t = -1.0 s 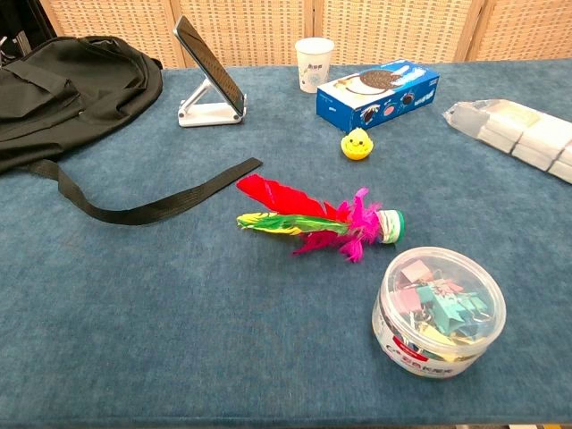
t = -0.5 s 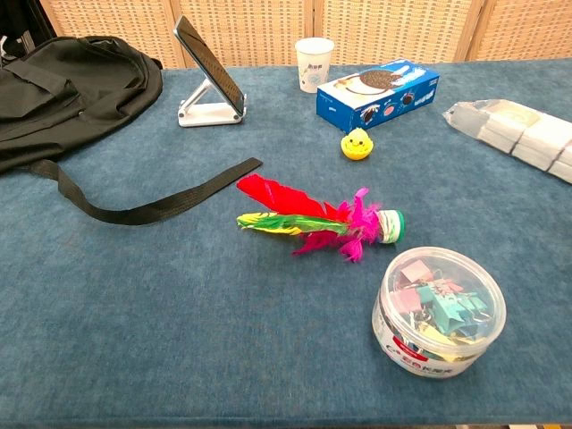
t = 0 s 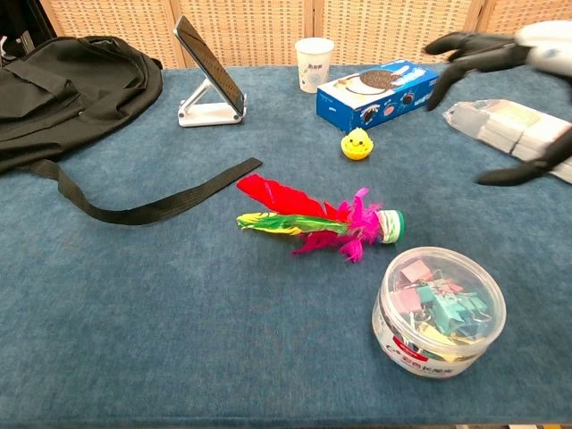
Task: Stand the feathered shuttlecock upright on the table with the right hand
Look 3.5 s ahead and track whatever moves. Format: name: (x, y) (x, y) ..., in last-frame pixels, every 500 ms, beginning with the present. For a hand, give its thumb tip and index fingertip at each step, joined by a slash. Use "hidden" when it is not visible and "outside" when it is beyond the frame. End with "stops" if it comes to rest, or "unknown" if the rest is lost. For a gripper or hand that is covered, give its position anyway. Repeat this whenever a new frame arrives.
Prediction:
colorful feathered shuttlecock: (324, 220) (324, 220) (324, 220) (324, 219) (325, 209) (288, 156) (314, 140) (353, 145)
right robot hand: (478, 180)/(430, 107) (332, 180)/(306, 142) (283, 203)/(271, 173) (277, 203)/(268, 179) (279, 179)/(271, 164) (279, 111)/(268, 104) (315, 88)/(304, 80) (361, 102)/(343, 77)

